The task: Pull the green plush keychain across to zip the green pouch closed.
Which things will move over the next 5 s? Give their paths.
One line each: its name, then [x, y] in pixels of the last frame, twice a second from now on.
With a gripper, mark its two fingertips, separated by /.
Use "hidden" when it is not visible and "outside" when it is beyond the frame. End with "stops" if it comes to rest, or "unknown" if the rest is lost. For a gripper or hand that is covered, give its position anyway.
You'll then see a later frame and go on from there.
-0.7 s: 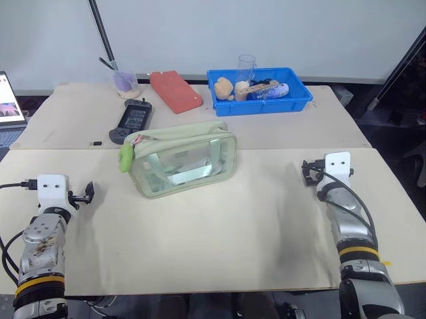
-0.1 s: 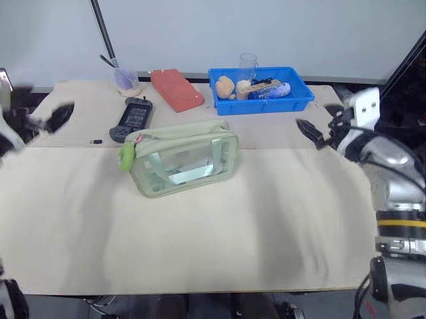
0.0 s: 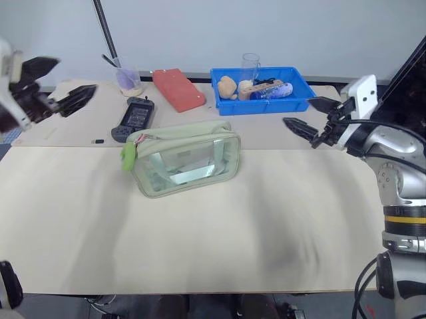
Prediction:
green plush keychain: [128, 156] [130, 156] [132, 156] [129, 147] [128, 144] [127, 145] [131, 143] [133, 142] [131, 141] [142, 133] [162, 126]
left gripper: [97, 85]/[60, 60] [139, 115]/[119, 99] [182, 145]/[179, 138] [179, 143]/[178, 137] [178, 146]/[177, 140] [183, 153]/[184, 124] [181, 168]/[179, 128] [147, 168]/[134, 140] [132, 154]/[118, 139] [146, 142]/[140, 134] [164, 136]/[163, 131]
right gripper: [282, 118]/[307, 100] [263, 132]/[285, 109] [244, 145]/[263, 118] [247, 147]/[265, 120] [245, 152]/[260, 124] [232, 157]/[246, 128] [229, 158]/[236, 143] [230, 158]/[234, 152] [228, 158]/[232, 152] [226, 157]/[230, 151] [225, 156]/[229, 150]

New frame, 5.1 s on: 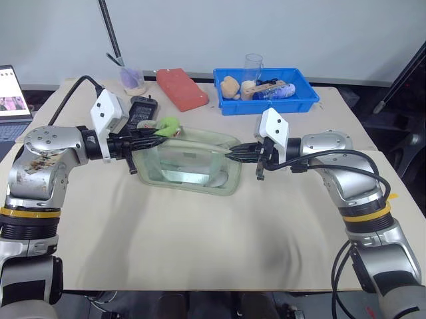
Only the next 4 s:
green plush keychain: [165, 128] [164, 129] [165, 129] [166, 128] [174, 127] [211, 124] [248, 122] [255, 172] [253, 183]
left gripper: [168, 138]/[163, 130] [152, 148]/[136, 121] [142, 149]/[138, 144] [143, 149]/[139, 144] [144, 149]/[140, 145] [145, 151]/[141, 146] [146, 153]/[142, 148] [147, 150]/[144, 145] [122, 165]/[107, 146]
right gripper: [224, 156]/[228, 150] [224, 156]/[228, 150] [224, 157]/[228, 151] [185, 150]/[192, 124] [167, 151]/[172, 116] [204, 136]/[209, 117] [241, 122]/[245, 118] [247, 166]/[249, 161] [276, 167]/[288, 146]

